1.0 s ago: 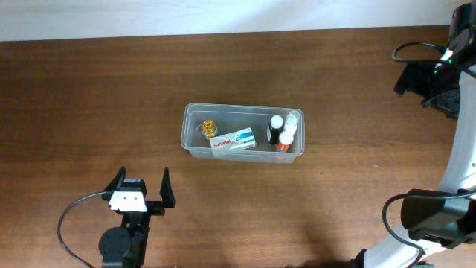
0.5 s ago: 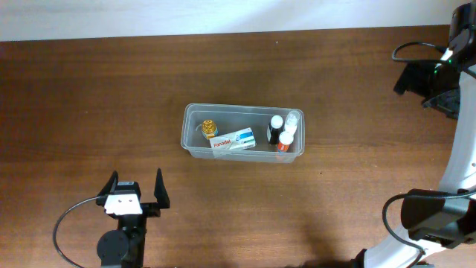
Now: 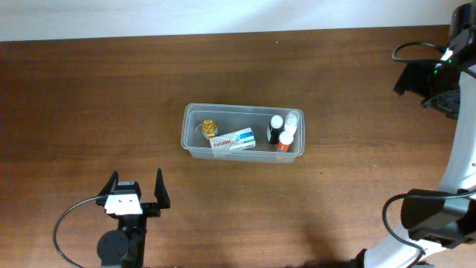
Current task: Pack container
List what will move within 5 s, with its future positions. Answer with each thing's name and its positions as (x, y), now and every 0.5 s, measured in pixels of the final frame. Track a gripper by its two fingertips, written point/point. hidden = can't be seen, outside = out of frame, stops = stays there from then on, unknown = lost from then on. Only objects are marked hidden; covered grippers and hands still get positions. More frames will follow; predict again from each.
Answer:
robot's right gripper: (400, 94)/(442, 113) (401, 93)/(442, 112) (383, 93)/(434, 107) (378, 106)/(429, 116) (347, 141)/(391, 136) (325, 161)/(365, 149) (323, 163)/(361, 154) (326, 165)/(363, 159) stops

